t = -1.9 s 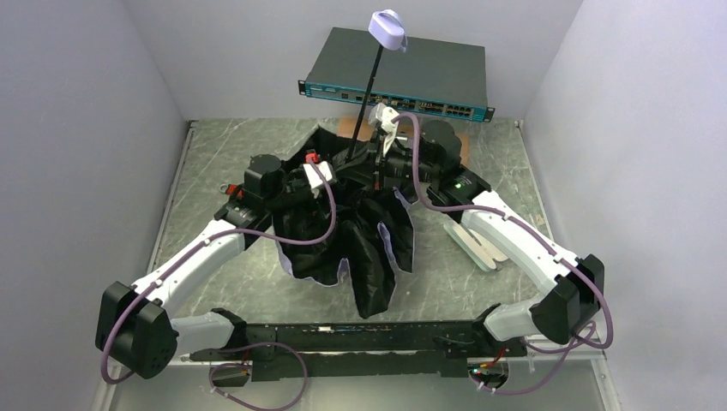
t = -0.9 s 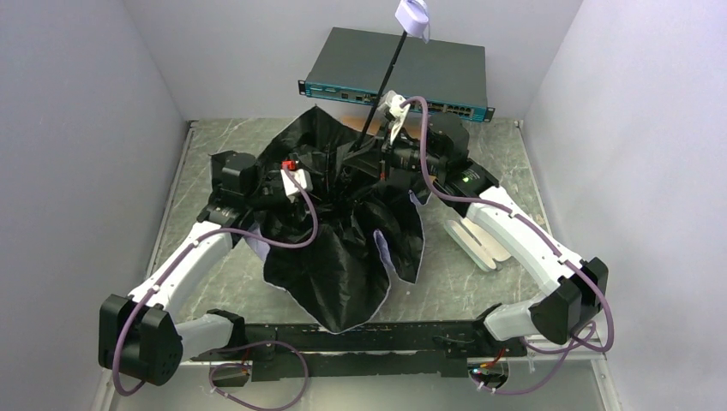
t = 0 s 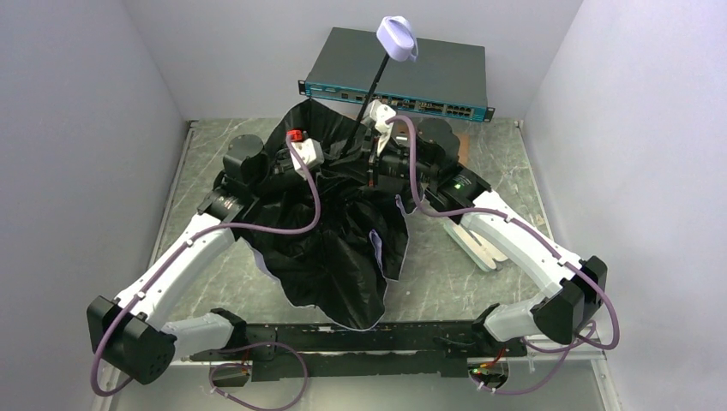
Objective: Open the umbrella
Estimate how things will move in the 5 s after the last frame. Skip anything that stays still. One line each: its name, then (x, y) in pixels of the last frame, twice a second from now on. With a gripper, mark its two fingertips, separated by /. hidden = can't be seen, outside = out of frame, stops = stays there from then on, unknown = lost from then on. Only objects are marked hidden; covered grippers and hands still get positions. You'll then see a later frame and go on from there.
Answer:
lavender and black umbrella: (327, 207) (328, 207) (329, 207) (330, 210) (332, 211) (337, 218) (338, 220) (338, 227) stops
robot's left gripper: (346, 165)/(349, 174) (334, 181)/(337, 191) (326, 182)/(333, 204) (338, 164)/(346, 190) (343, 171)/(344, 174) (345, 180)/(345, 181) (342, 166)/(347, 182) (346, 175)/(348, 183) (335, 181)/(339, 193) (340, 183)/(342, 194) (345, 184)/(346, 193)
robot's right gripper: (331, 163)/(331, 161) (330, 165)/(330, 163) (334, 157)/(334, 156) (334, 160)/(335, 158) (334, 163)/(335, 162) (332, 155)/(338, 139) (334, 143)/(335, 142) (333, 147)/(334, 145) (332, 156)/(332, 154) stops

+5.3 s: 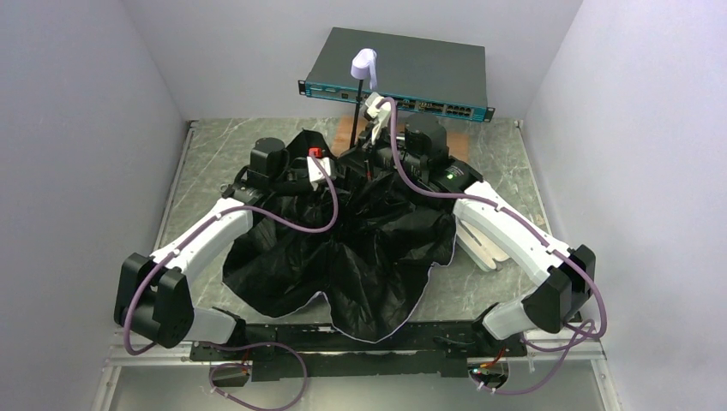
lavender and black umbrella: (341, 232) (323, 224) (296, 215) (252, 168) (215, 121) (205, 114) (202, 112) (200, 109) (205, 109) (208, 102) (188, 97)
robot's left gripper: (346, 184)/(348, 195) (336, 187)/(336, 187) (300, 180)/(300, 180) (243, 126)/(243, 126) (234, 140)/(234, 140) (228, 141)/(228, 142) (225, 135)/(225, 136) (227, 133)/(227, 133) (230, 131)/(230, 131) (237, 109)/(235, 115) (216, 99)/(215, 104)
robot's right gripper: (338, 156)/(339, 155) (330, 153)/(330, 152) (343, 175)/(356, 135) (391, 165)/(416, 139) (366, 151)/(378, 123) (334, 211)/(341, 184) (348, 228)/(352, 207) (339, 203)/(344, 189) (349, 214)/(350, 213) (349, 204)/(349, 203) (343, 200)/(343, 199)

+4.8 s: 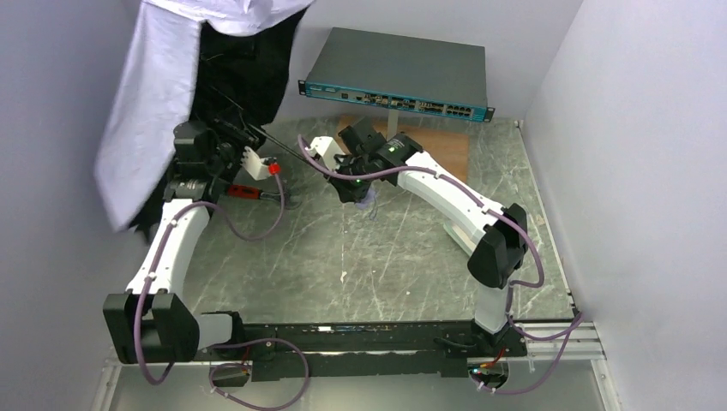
lavender and black umbrella: (200, 95) (162, 100) (154, 95) (152, 90) (147, 97) (132, 133) (131, 139) (129, 141) (129, 142) (123, 126) (134, 90)
robot's left gripper: (229, 107)/(228, 112) (200, 70)/(199, 74) (196, 55)/(195, 60) (198, 48)/(197, 53) (191, 58)/(190, 62) (168, 78)/(168, 82) (160, 86)/(159, 88) (159, 88)/(159, 90) (161, 93)/(161, 95) (215, 129)/(213, 147) (211, 113)/(227, 146)
robot's right gripper: (344, 201)/(344, 200) (338, 190)/(338, 188) (334, 176)/(335, 174) (333, 168)/(334, 165) (332, 170)/(333, 168) (322, 183)/(324, 178) (320, 206)/(325, 192) (310, 178)/(319, 148) (313, 182)/(313, 181) (304, 188)/(304, 187) (297, 188)/(297, 187)

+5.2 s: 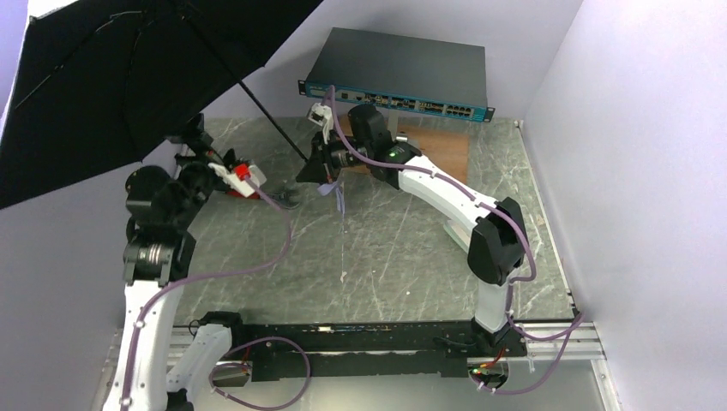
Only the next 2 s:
lavender and black umbrella: (139, 77) (147, 96) (189, 115) (231, 144) (244, 160)
robot's left gripper: (203, 115)/(232, 148) (217, 159)/(251, 188) (260, 221)/(273, 256) (269, 240)/(274, 276) (291, 247)/(293, 280)
robot's right gripper: (296, 179)/(296, 178) (290, 186)/(291, 186) (298, 214)/(299, 214) (297, 225)/(305, 209) (325, 210)/(339, 186)

